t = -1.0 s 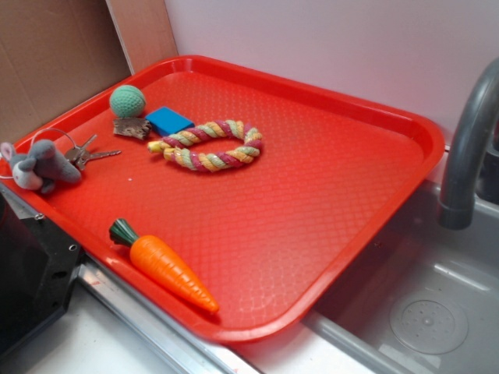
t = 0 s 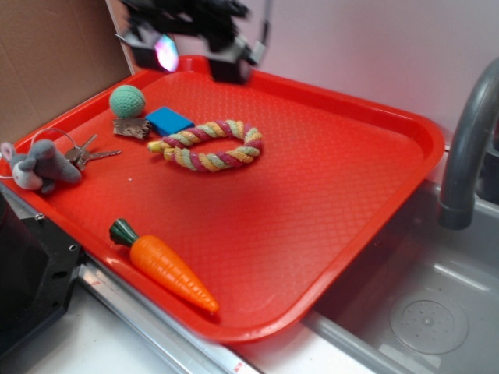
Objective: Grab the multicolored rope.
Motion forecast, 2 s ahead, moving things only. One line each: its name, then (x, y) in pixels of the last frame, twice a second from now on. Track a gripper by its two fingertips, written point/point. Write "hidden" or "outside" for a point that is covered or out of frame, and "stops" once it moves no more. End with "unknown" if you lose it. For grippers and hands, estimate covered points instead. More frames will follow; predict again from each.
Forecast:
multicolored rope: (207, 146) (207, 146) (206, 146) (208, 146) (216, 141)
robot's right gripper: (160, 71)/(220, 79) (230, 118)/(281, 125) (218, 121)/(269, 128) (210, 121)/(261, 129) (236, 148)/(282, 158)

